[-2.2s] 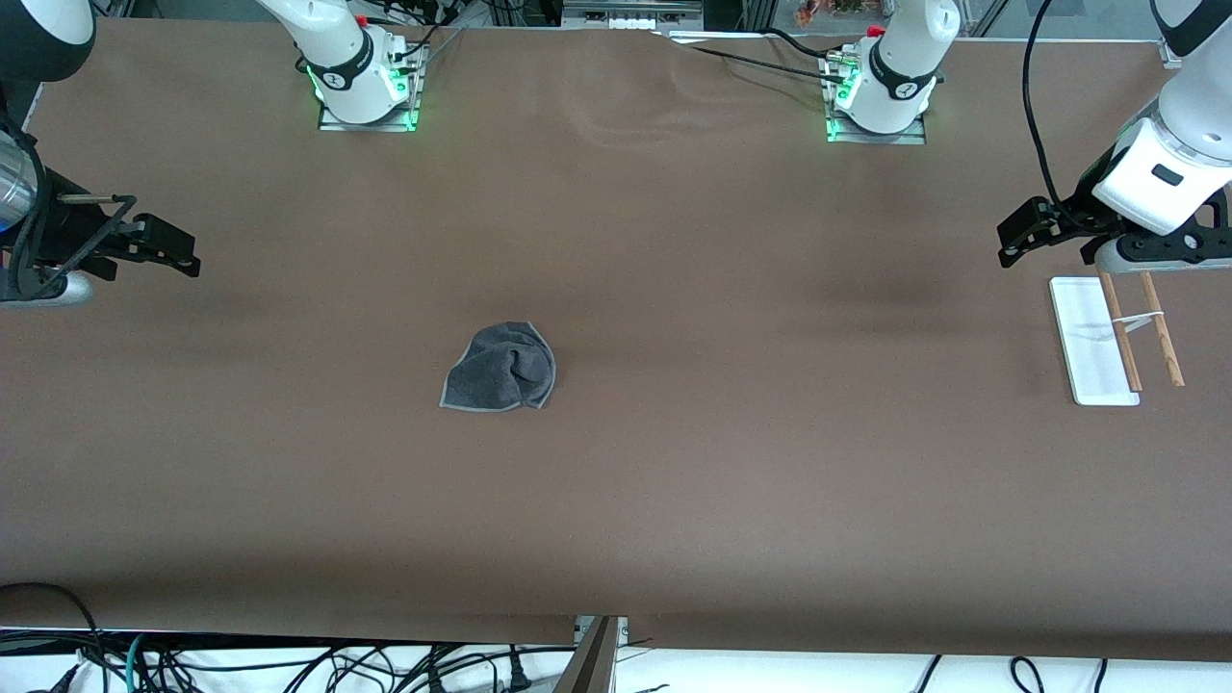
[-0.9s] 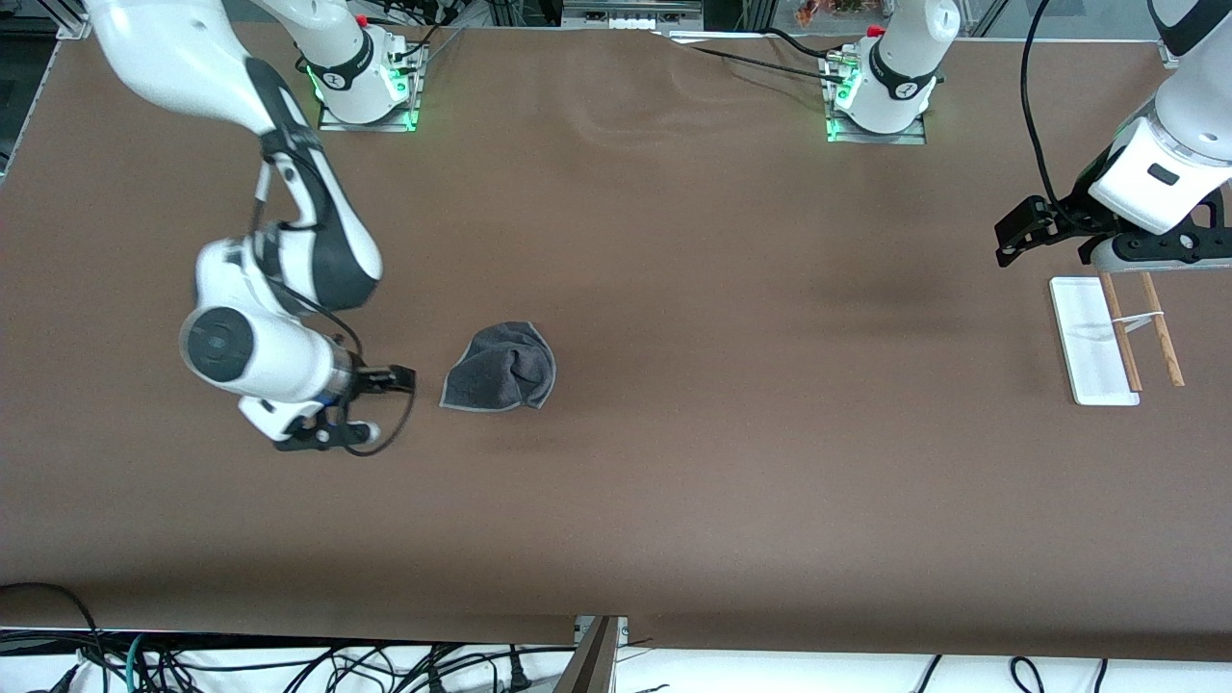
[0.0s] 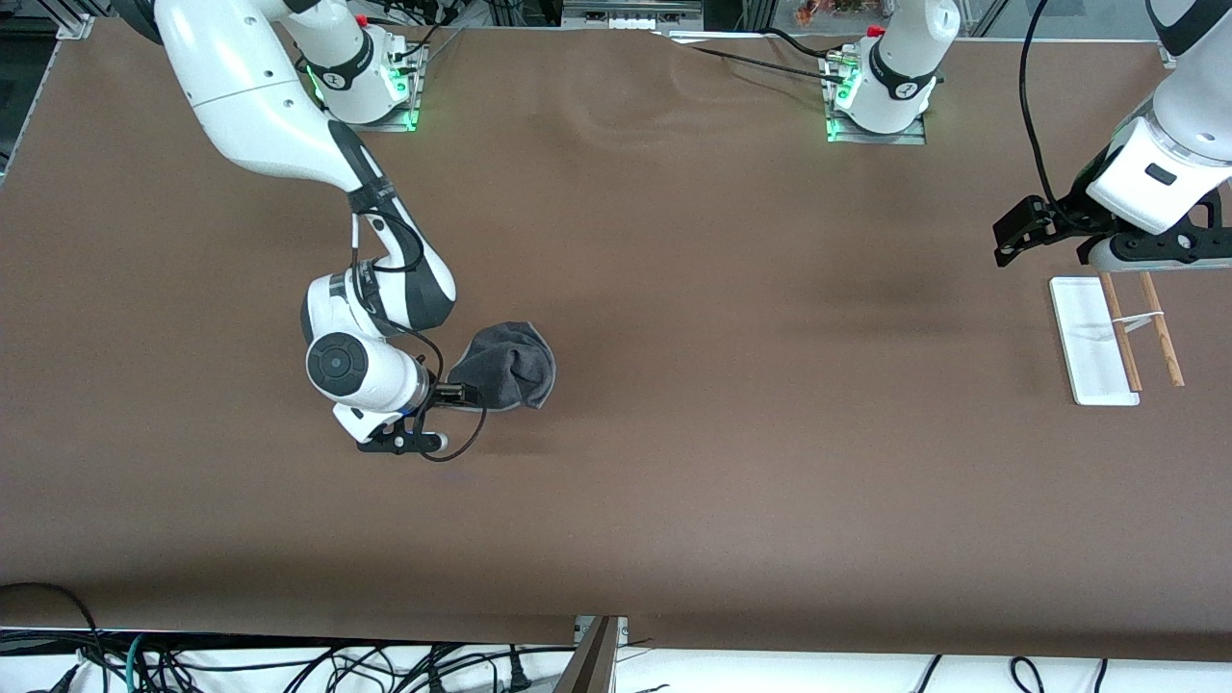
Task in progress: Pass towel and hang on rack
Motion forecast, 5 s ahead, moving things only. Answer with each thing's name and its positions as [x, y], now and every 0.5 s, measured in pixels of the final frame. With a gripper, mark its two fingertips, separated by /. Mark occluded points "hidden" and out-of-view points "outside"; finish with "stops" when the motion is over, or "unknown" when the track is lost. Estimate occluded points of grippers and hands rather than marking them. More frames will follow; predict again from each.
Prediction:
gray towel with red underside: [502, 370] [502, 370] [502, 369] [507, 368] [530, 371] [554, 374] [615, 357] [700, 325] [740, 302] [756, 296] [765, 293]
robot's left gripper: [1000, 259]/[1076, 256] [1000, 259]/[1076, 256] [1000, 259]/[1076, 256] [1000, 259]/[1076, 256] [1000, 259]/[1076, 256] [1000, 259]/[1076, 256] [1000, 258]/[1075, 256] [1000, 258]/[1075, 256] [997, 259]/[1072, 256] [910, 232]/[966, 254] [852, 250]/[875, 300]
robot's right gripper: [414, 400]/[463, 400] [427, 401]/[465, 402] [438, 403]/[446, 404] [447, 403]/[448, 403] [462, 386]/[463, 387] [526, 349]/[527, 349] [627, 306]/[627, 307] [713, 281]/[714, 283] [773, 251]/[773, 252] [802, 238]/[802, 240] [802, 240]/[802, 241]

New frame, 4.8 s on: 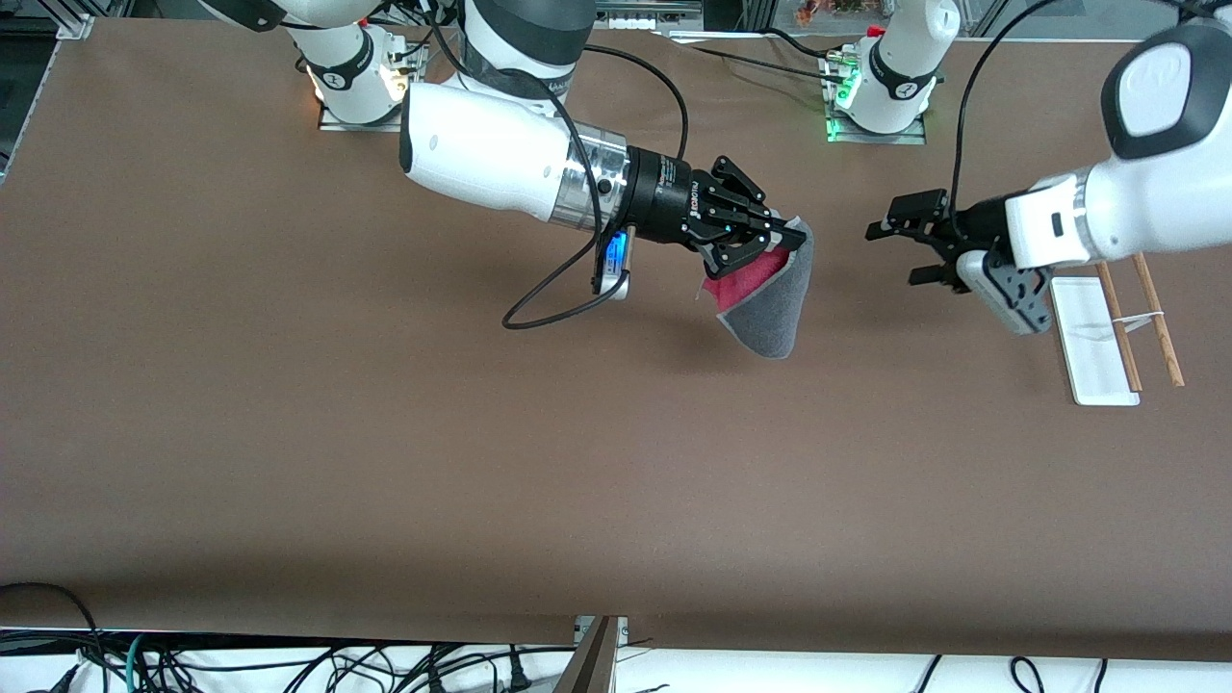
gray towel with red underside: [764, 293] [766, 294] [767, 295] [769, 294] [766, 292] [770, 297] [809, 328] [884, 357] [968, 346] [1084, 325] [1113, 317]
robot's left gripper: [871, 234]/[910, 274] [830, 267]/[837, 324] [796, 279]/[792, 339] [755, 288]/[752, 337] [754, 314]/[753, 317] [755, 316]/[755, 317] [785, 318]/[785, 320] [879, 308]/[879, 309] [1009, 295]/[1009, 296] [1137, 262]/[1137, 263] [1199, 262]/[1200, 263]
robot's right gripper: [802, 239]/[802, 241] [802, 240]/[802, 241] [802, 240]/[802, 241] [802, 240]/[802, 241] [801, 241]/[801, 242] [797, 244]/[797, 249] [748, 259]/[746, 319] [625, 300]/[624, 380] [502, 312]/[517, 379] [378, 258]/[414, 299] [243, 235]/[306, 240]

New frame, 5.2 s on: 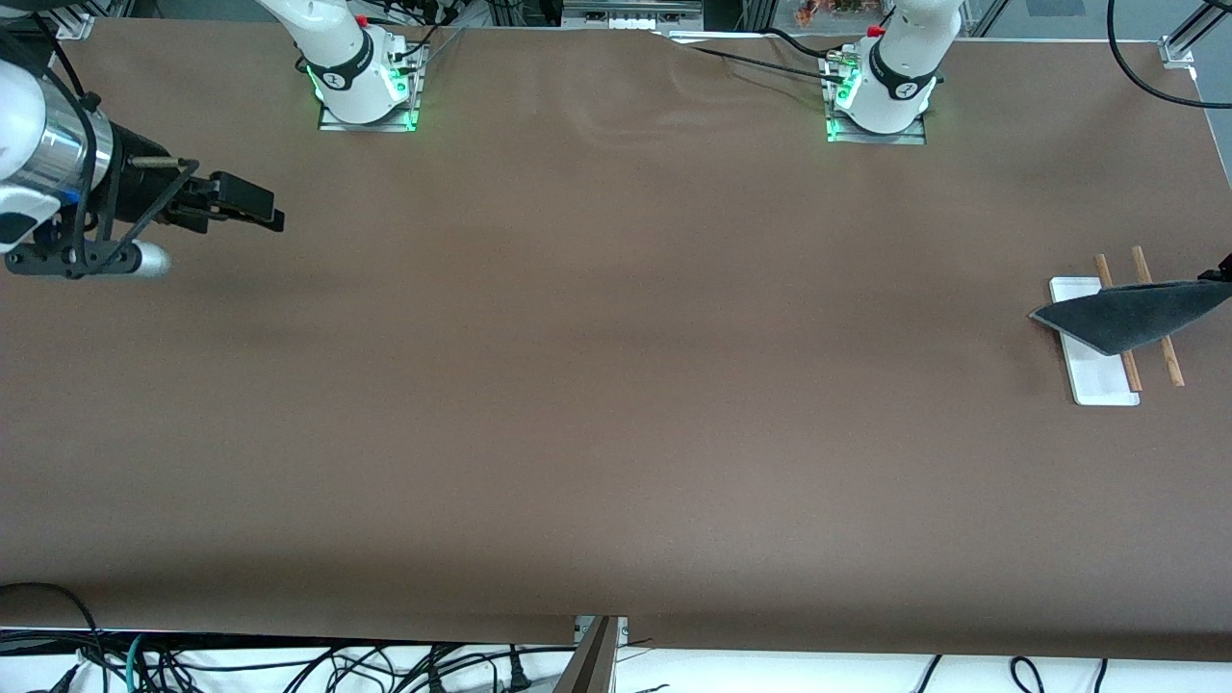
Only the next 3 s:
robot's left gripper: [1207, 277]/[1207, 278] [1197, 294]/[1198, 295] [1182, 294]/[1193, 311] [1197, 286]/[1226, 328] outside [1203, 277]/outside [1110, 280]/[1176, 305]
robot's right gripper: [209, 225]/[278, 223] [195, 229]/[267, 229] [194, 245]/[265, 247] [170, 248]/[243, 251] [166, 250]/[241, 253] [177, 247]/[251, 249] [179, 243]/[253, 245]

